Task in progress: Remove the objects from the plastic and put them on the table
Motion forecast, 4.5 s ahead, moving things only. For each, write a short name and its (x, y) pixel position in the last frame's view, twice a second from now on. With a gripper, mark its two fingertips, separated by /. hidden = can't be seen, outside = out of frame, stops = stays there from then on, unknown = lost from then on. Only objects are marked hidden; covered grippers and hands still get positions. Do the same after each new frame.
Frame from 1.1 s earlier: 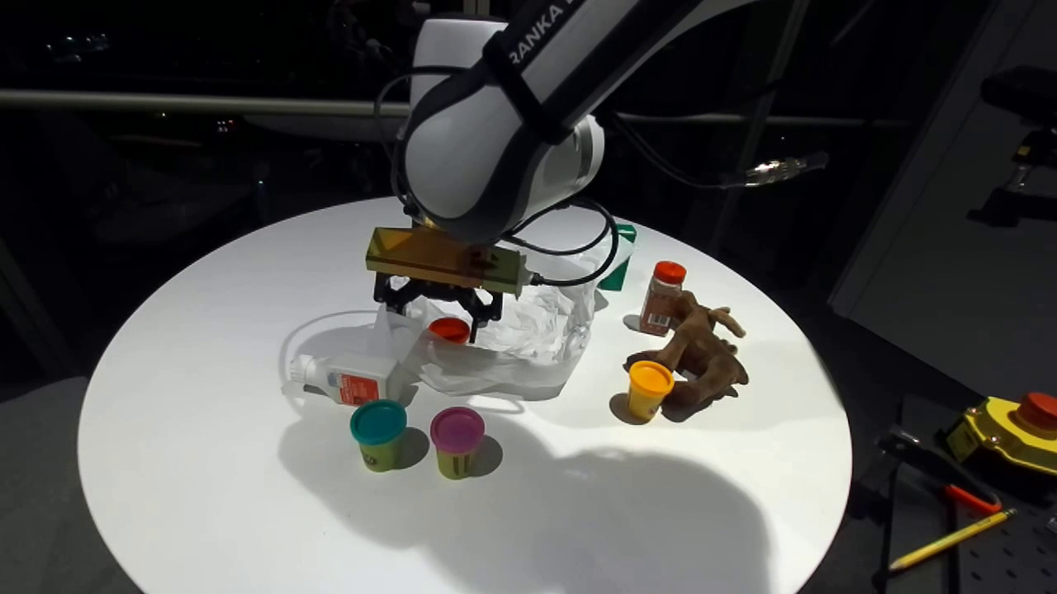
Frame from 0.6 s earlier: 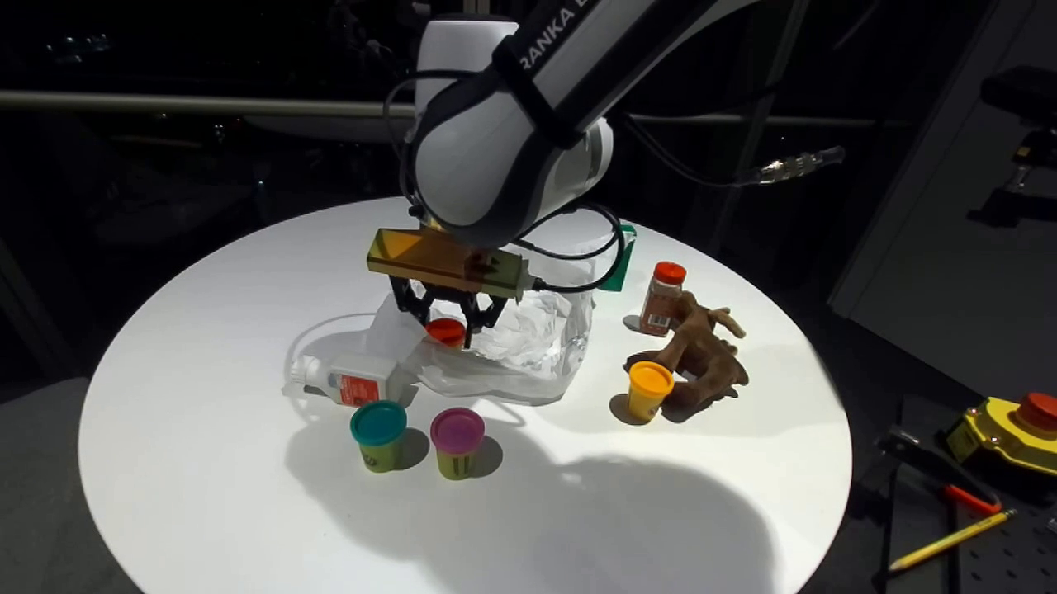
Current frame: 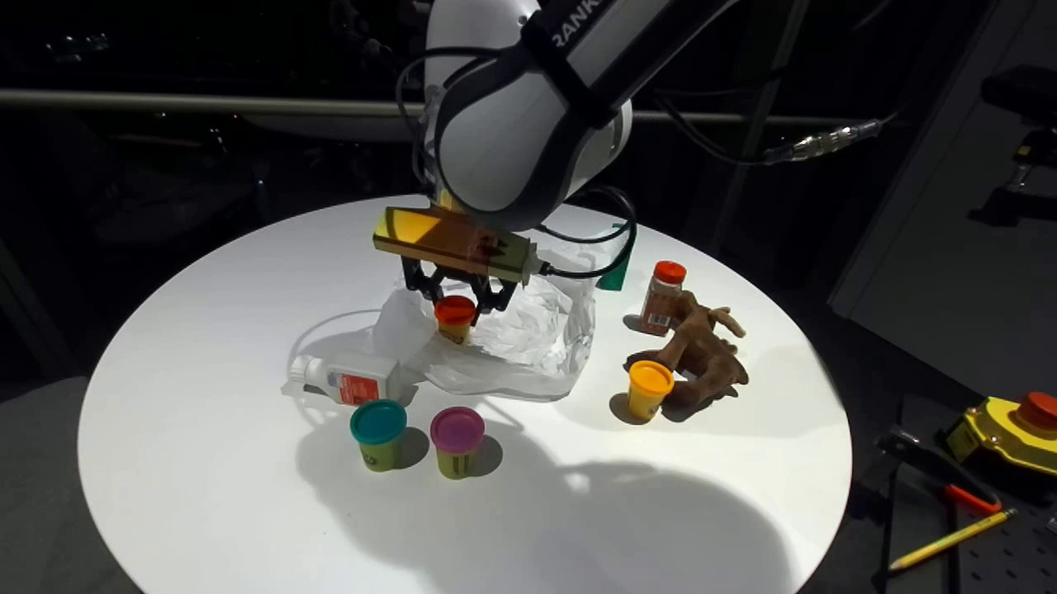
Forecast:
play-dough tub with red lid: (454, 320) (484, 269) (553, 322) (595, 412) (597, 451) (598, 487) stops
gripper: (474, 324)/(443, 317) (502, 267)/(470, 259) (569, 318)/(532, 316) (611, 406)/(570, 412) (600, 445)/(563, 454) (594, 456)/(549, 473) (600, 360)/(526, 373) (660, 262)/(583, 287) (700, 125)/(635, 164) (695, 121)/(635, 161)

